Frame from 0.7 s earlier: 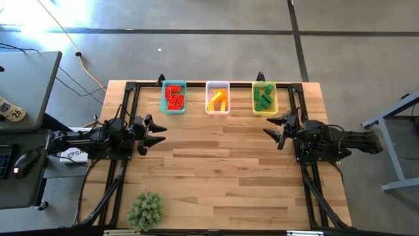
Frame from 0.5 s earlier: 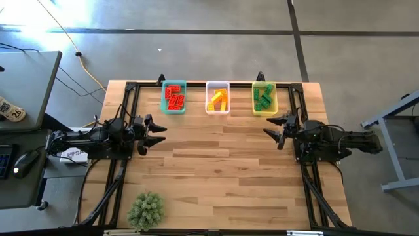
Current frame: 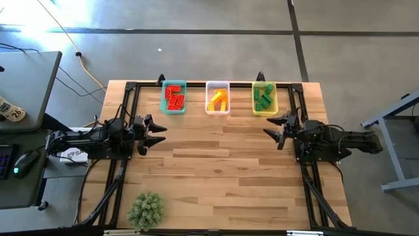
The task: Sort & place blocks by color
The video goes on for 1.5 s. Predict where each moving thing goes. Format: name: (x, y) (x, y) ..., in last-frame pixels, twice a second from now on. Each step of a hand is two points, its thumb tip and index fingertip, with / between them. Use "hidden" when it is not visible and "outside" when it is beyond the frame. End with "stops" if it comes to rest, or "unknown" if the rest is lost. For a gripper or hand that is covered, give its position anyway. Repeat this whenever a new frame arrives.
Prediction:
human hand: outside (1, 196)/(9, 190) (9, 174)/(20, 168) (12, 167)/(27, 157)

